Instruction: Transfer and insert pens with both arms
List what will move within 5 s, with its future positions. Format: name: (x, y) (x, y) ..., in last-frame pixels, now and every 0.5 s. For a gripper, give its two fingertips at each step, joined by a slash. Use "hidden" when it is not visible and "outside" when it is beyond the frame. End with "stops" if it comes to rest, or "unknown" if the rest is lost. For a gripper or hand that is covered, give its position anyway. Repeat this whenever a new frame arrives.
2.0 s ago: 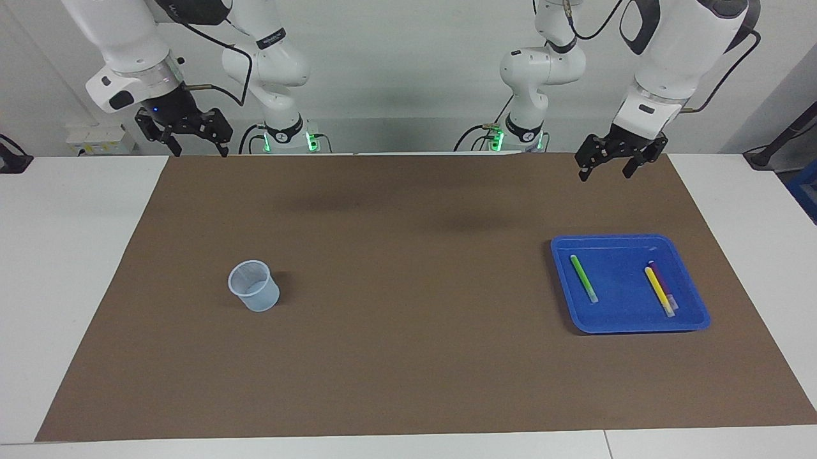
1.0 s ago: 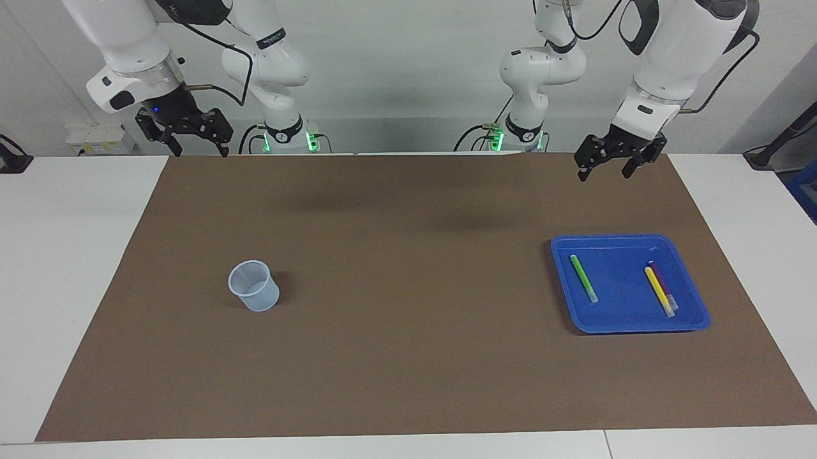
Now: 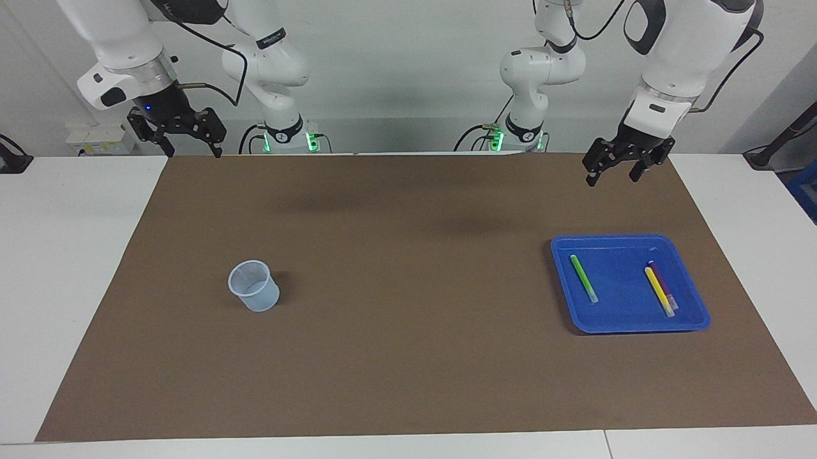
green pen: (583, 278) (583, 278) (583, 278) (583, 278) (583, 278) (583, 278) (584, 278) (586, 278) (584, 278) (595, 267) (576, 254)
robot's left gripper: (592, 183)/(632, 178) (596, 211)/(634, 205) (601, 259)/(636, 253) (588, 281)/(621, 276) (578, 285)/(610, 281) (575, 285)/(606, 281) (573, 284)/(599, 280) (583, 284)/(590, 283) (581, 283)/(587, 282) (595, 272)/(601, 271) (574, 260)/(579, 257)

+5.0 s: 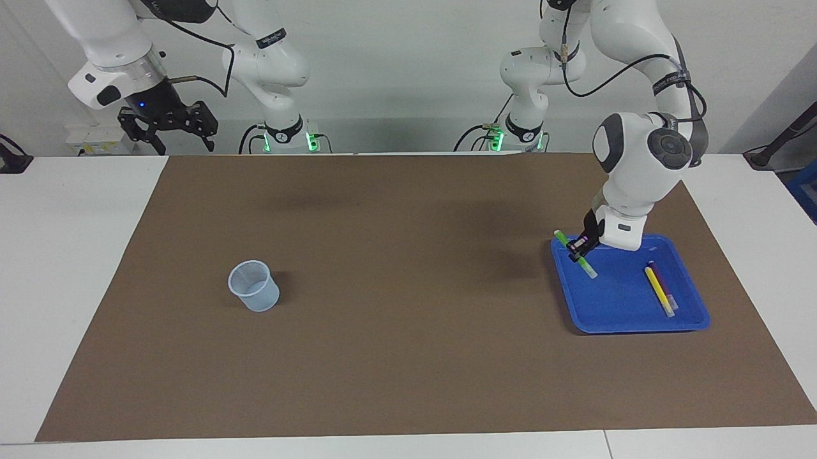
green pen: (576, 254) (528, 239) (475, 217) (414, 196) (382, 181) (364, 177) (349, 175) (341, 177) stops
robot's left gripper: (574, 260)/(579, 257) (529, 246)/(533, 242) (475, 224)/(477, 219) (416, 203)/(417, 198) (382, 187)/(383, 182) (366, 184)/(366, 180) (349, 182)/(348, 178) (341, 183)/(340, 180) stops
robot's right gripper: (165, 152)/(210, 148) (167, 152)/(212, 148) (180, 146)/(225, 140) (208, 147)/(251, 134) (217, 159)/(250, 142) (264, 176)/(289, 155) (290, 178)/(315, 154) (306, 177)/(327, 158) (314, 174)/(327, 163) stops

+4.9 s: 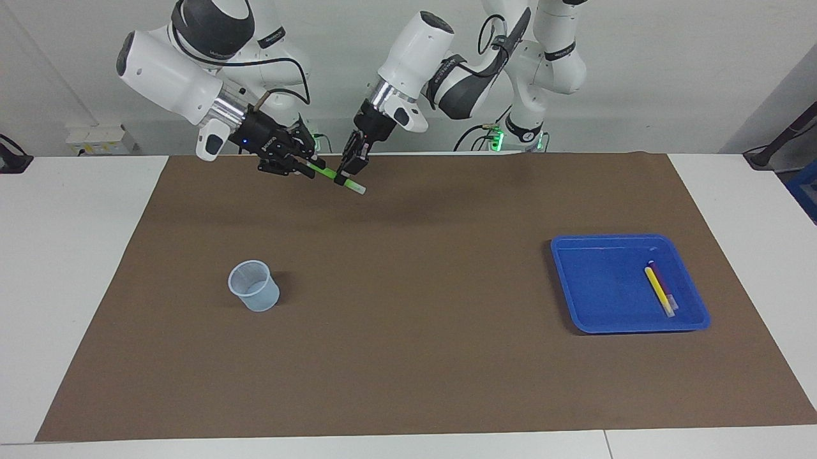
green pen: (336, 176) (335, 177) (334, 178) (326, 180) (296, 188) (251, 209) (229, 237) (231, 256) (235, 264) (242, 280) (251, 286)
robot's left gripper: (337, 184)/(336, 180) (336, 184)/(336, 180) (336, 184)/(335, 181) (341, 190)/(339, 176) (388, 209)/(377, 187) (468, 238)/(443, 213) (530, 244)/(511, 219) (561, 235)/(562, 212) (604, 222)/(626, 208) (634, 244)/(671, 237) (634, 282)/(669, 277)
robot's right gripper: (315, 175)/(325, 167) (320, 173)/(327, 167) (321, 172)/(327, 168) (315, 173)/(321, 168) (283, 180)/(290, 177) (240, 194)/(248, 191) (218, 233)/(227, 231) (220, 248)/(229, 246) (226, 258)/(234, 255) (224, 263)/(237, 260) (195, 259)/(239, 250)

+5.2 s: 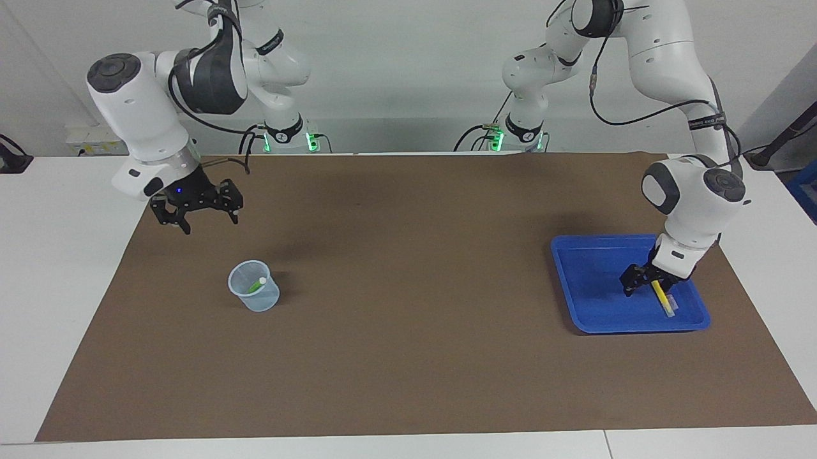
yellow pen: (659, 292) (659, 292) (659, 292) (659, 292) (655, 294) (649, 296) (645, 292) (642, 288) (621, 282) (580, 274) (537, 264)
robot's left gripper: (630, 294)/(664, 289) (640, 294)/(673, 289) (636, 294)/(668, 289) (631, 296)/(662, 291) (631, 297)/(659, 292) (641, 297)/(650, 295) (640, 295)/(648, 293) (641, 291)/(648, 288) (616, 285)/(622, 282) (573, 277)/(578, 272) (531, 269)/(536, 263)
robot's right gripper: (190, 232)/(234, 223) (178, 186)/(223, 178) (161, 173)/(207, 164) (164, 173)/(209, 164) (164, 173)/(209, 164) (165, 173)/(210, 164) (171, 173)/(216, 165) (169, 173)/(214, 165) (170, 172)/(215, 166) (172, 172)/(216, 166) (212, 177)/(249, 166)

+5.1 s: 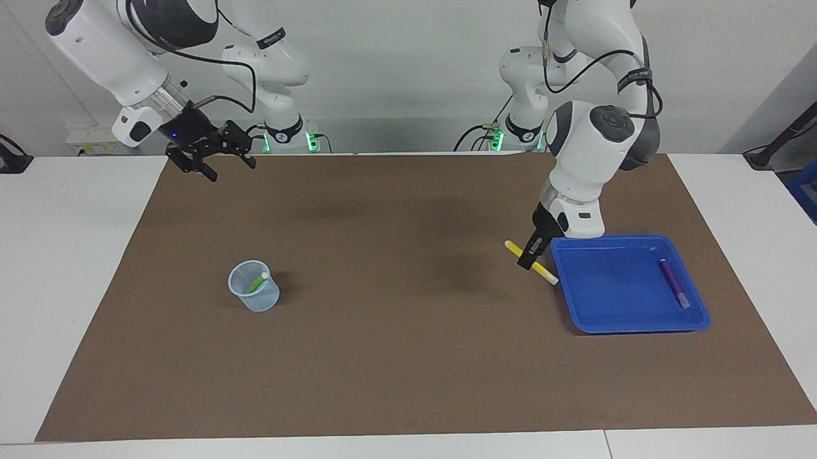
yellow pen: (531, 263) (487, 251) (447, 240) (409, 225) (388, 217) (381, 216) (378, 217) stops
robot's left gripper: (525, 267)/(529, 261) (480, 257)/(483, 250) (439, 247)/(441, 241) (404, 232)/(406, 227) (382, 223)/(384, 218) (376, 224)/(378, 218) (373, 224)/(375, 218) stops
robot's right gripper: (218, 178)/(254, 166) (259, 180)/(293, 165) (297, 184)/(326, 163) (316, 197)/(344, 174) (326, 210)/(354, 185) (337, 211)/(364, 189) (343, 210)/(363, 194) (344, 211)/(362, 196) (350, 212)/(367, 199) stops

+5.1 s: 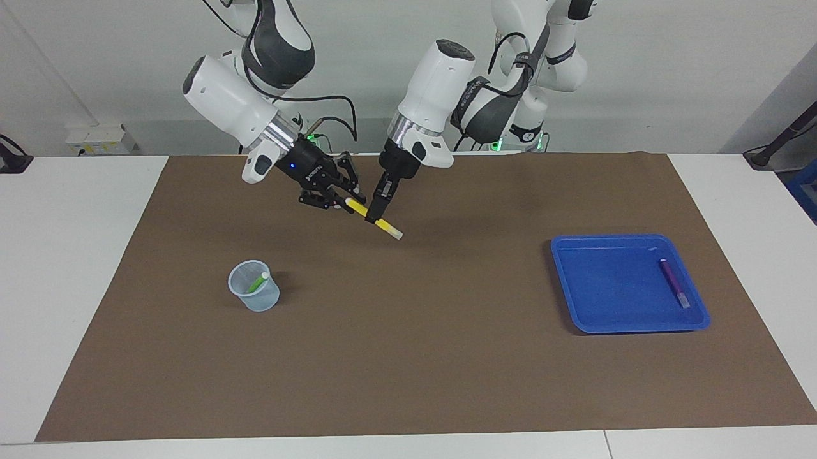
yellow pen: (374, 218) (374, 218) (373, 219) (371, 220) (343, 220) (307, 222) (257, 232) (228, 246) (234, 263) (241, 273) (246, 280)
robot's left gripper: (368, 225)/(370, 220) (369, 226)/(370, 221) (368, 227)/(370, 222) (367, 228)/(370, 220) (368, 228)/(375, 210) (399, 242)/(409, 220) (490, 260)/(502, 235) (561, 264)/(582, 242) (620, 258)/(655, 249) (664, 270)/(706, 264) (670, 286)/(708, 280)
robot's right gripper: (354, 211)/(364, 202) (356, 209)/(363, 203) (358, 208)/(364, 203) (356, 209)/(362, 204) (349, 210)/(355, 205) (294, 210)/(301, 206) (240, 219)/(249, 216) (215, 233)/(224, 230) (223, 251)/(231, 248) (225, 261)/(235, 257) (202, 256)/(242, 241)

